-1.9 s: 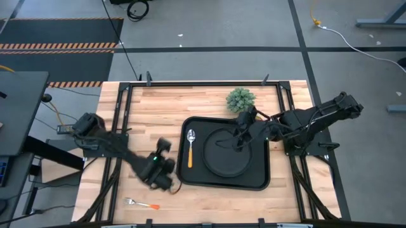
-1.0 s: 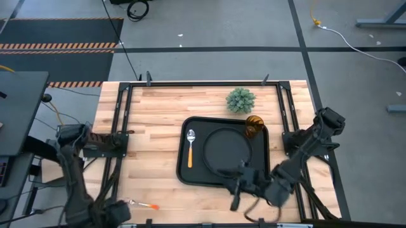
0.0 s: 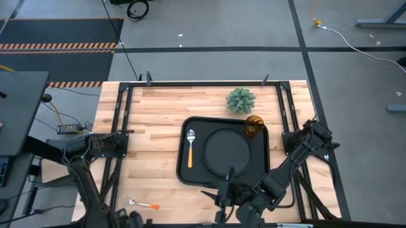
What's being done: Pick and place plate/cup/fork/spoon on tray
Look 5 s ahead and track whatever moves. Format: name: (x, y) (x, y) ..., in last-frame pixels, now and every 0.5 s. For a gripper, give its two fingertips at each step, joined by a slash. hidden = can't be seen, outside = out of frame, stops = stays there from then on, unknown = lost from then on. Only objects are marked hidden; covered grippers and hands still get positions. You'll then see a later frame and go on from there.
fork with orange handle: (142, 203) (142, 203) (142, 203) (142, 203) (142, 203) (141, 205) (142, 208) (160, 191) (164, 185) (167, 180) (167, 181)
robot's left gripper: outside outside (133, 199)/(136, 215) (131, 194)/(130, 209) (136, 194)/(134, 207) (141, 201)/(138, 208) (141, 204)/(141, 204) (161, 177)/(161, 177) (161, 169)/(161, 169) (166, 171)/(165, 172) (170, 173)/(166, 181)
robot's right gripper: (202, 191)/(204, 186) (203, 197)/(204, 192) (204, 197)/(205, 192) (209, 207)/(210, 202) (208, 202)/(209, 197) (207, 201)/(207, 196) (205, 198)/(205, 194) (205, 183)/(205, 179) (209, 175)/(210, 170) (217, 170)/(218, 166) (209, 155)/(210, 151)

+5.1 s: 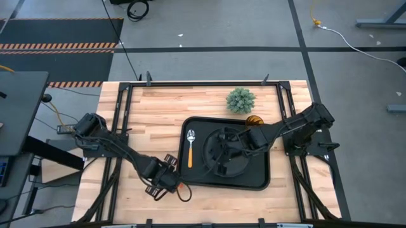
fork with orange handle: (167, 181) (166, 181) (167, 181) (169, 179) (167, 178) (166, 178) (167, 178) (167, 177) (172, 156) (177, 145) (175, 146)
robot's left gripper: (170, 173)/(165, 182) (169, 173)/(166, 178) (164, 173)/(161, 179) (178, 166)/(174, 175) (172, 165)/(168, 172) (174, 166)/(170, 172) (169, 166)/(165, 172) (166, 171)/(166, 172) (173, 153)/(173, 153) (180, 144)/(180, 144) (177, 146)/(176, 148)
robot's right gripper: (209, 155)/(210, 150) (210, 159)/(211, 155) (208, 154)/(209, 150) (210, 156)/(210, 152) (213, 158)/(213, 154) (213, 157)/(213, 153) (215, 158)/(215, 154) (224, 174)/(224, 169) (226, 169)/(226, 164) (235, 171)/(235, 167) (236, 172)/(236, 168)

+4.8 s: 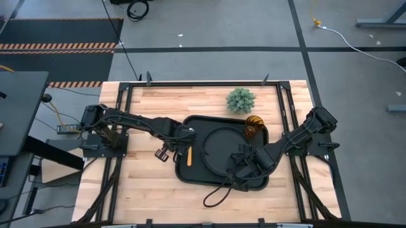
fork with orange handle: (175, 146) (174, 147) (175, 144) (180, 141) (180, 139) (185, 137) (197, 139) (200, 140) (190, 134) (171, 121) (180, 135)
robot's left gripper: (175, 145)/(175, 146) (172, 146)/(169, 153) (174, 140)/(170, 149) (182, 145)/(180, 152) (181, 149)/(181, 150) (189, 139)/(189, 140) (206, 141)/(206, 142) (205, 139)/(206, 140) (195, 130)/(196, 131) (175, 117)/(176, 117) (183, 130)/(183, 130)
robot's right gripper: (235, 170)/(236, 166) (237, 174)/(238, 170) (234, 169)/(235, 165) (234, 168)/(235, 164) (231, 165)/(232, 161) (224, 163)/(224, 159) (228, 171)/(228, 167) (239, 167)/(239, 163) (240, 161)/(240, 157) (241, 164)/(241, 159) (249, 178)/(248, 174)

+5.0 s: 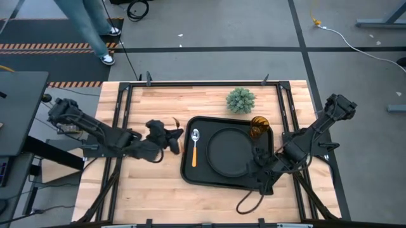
fork with orange handle: (180, 135) (190, 146) (197, 148) (200, 148) (202, 146) (202, 147) (201, 149) (200, 152) (200, 149) (200, 142) (199, 138)
robot's left gripper: (183, 130)/(183, 130) (195, 147)/(196, 147) (202, 143)/(203, 143) (207, 146)/(208, 146) (206, 141)/(207, 142) (201, 139)/(202, 139) (202, 142)/(203, 142) (202, 148)/(203, 148) (204, 147)/(205, 147) (204, 139)/(204, 139) (202, 132)/(203, 132)
robot's right gripper: (249, 178)/(248, 174) (250, 175)/(249, 171) (252, 175)/(251, 170) (256, 181)/(256, 177) (258, 185)/(257, 180) (258, 184)/(257, 180) (257, 183)/(256, 179) (257, 185)/(256, 180) (258, 186)/(257, 182) (259, 186)/(258, 182) (261, 189)/(260, 184)

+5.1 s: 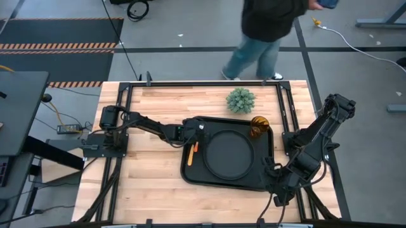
fork with orange handle: (199, 137) (202, 147) (201, 151) (200, 153) (201, 153) (200, 153) (199, 153) (198, 148) stops
robot's left gripper: (202, 133)/(203, 133) (205, 143)/(206, 143) (204, 146)/(205, 147) (203, 146)/(206, 147) (202, 144)/(206, 146) (201, 148)/(205, 151) (198, 145)/(202, 148) (199, 137)/(203, 139) (205, 131)/(208, 134) (199, 116)/(202, 120) (169, 110)/(171, 112)
robot's right gripper: (261, 189)/(260, 185) (258, 187)/(257, 183) (258, 188)/(257, 184) (259, 189)/(258, 185) (259, 188)/(258, 184) (254, 183)/(253, 178) (252, 181)/(252, 177) (253, 182)/(252, 177) (249, 176)/(248, 172) (231, 153)/(230, 149) (223, 127)/(223, 124)

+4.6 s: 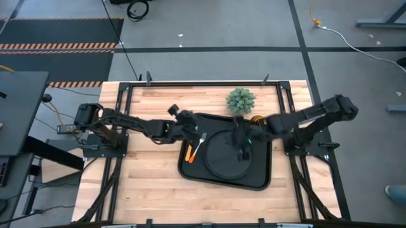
robot's left gripper: (193, 112)/(197, 115) (164, 111)/(165, 112) (173, 120)/(173, 121) (166, 98)/(166, 98) (160, 90)/(160, 90) (159, 89)/(159, 89) (157, 87)/(158, 88) (158, 87)/(158, 88) (160, 90)/(160, 90) stops
robot's right gripper: (227, 146)/(227, 142) (223, 126)/(223, 122) (234, 108)/(234, 105) (238, 104)/(239, 101) (236, 104)/(237, 101) (237, 99)/(239, 96) stops

